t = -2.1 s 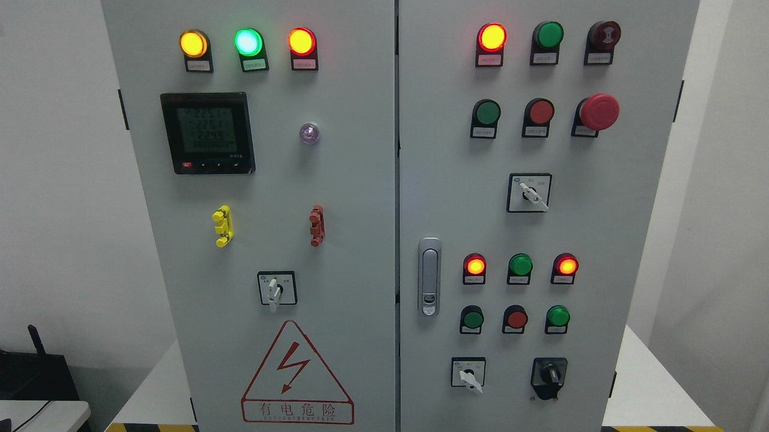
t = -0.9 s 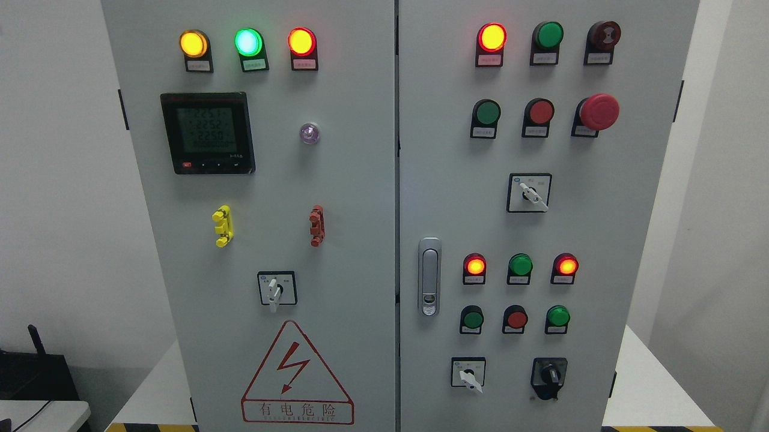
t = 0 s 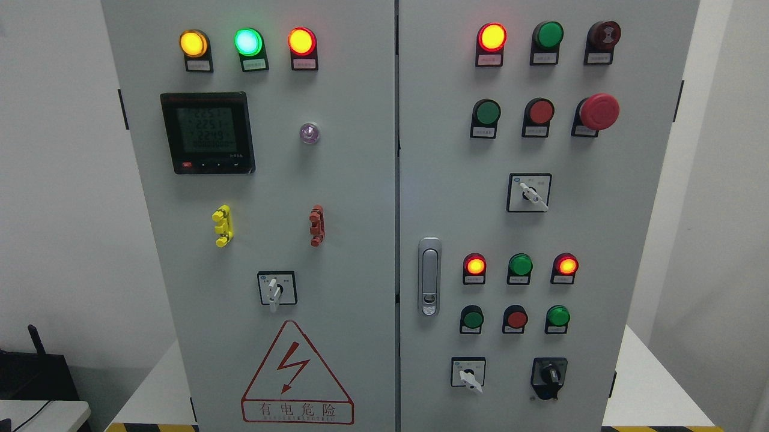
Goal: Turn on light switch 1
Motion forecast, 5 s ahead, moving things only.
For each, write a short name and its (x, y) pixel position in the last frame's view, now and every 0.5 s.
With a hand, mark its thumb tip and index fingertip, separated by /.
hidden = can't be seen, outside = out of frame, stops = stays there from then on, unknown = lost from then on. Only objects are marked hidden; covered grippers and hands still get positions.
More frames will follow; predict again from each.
dark grey robot hand: outside outside outside outside outside outside (167, 431)/(156, 424) (194, 406)/(182, 407) (218, 382)/(205, 391) (230, 361)/(219, 373) (242, 341)/(231, 353)

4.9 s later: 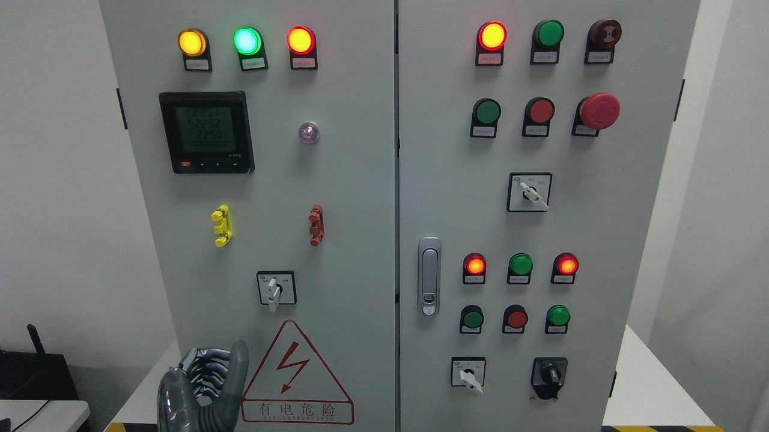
dark grey robot hand: (240, 343)/(229, 355) (251, 330)/(237, 343) (263, 318)/(245, 332) (269, 310)/(251, 323) (275, 303)/(255, 315) (277, 298)/(257, 311) (280, 295)/(259, 309) (281, 291)/(261, 306) (280, 288)/(263, 302) stops

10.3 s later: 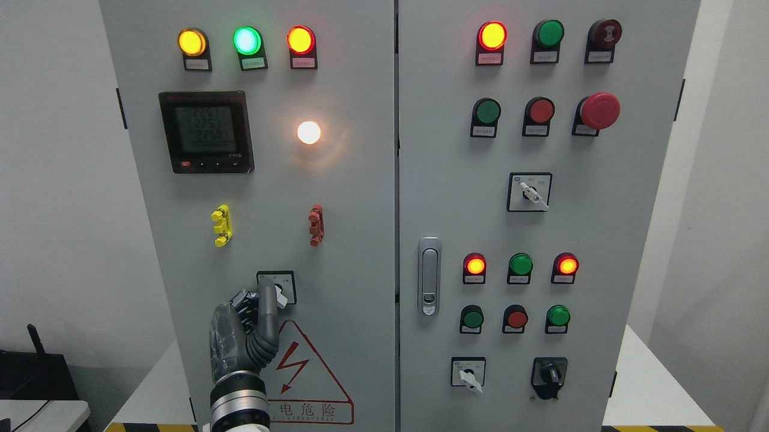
dark grey robot hand: (267, 280)/(274, 302) (267, 280)/(274, 302) (267, 282)/(272, 304) (268, 285)/(268, 307) (269, 288)/(264, 310) (268, 307)/(258, 323) outside outside outside outside outside

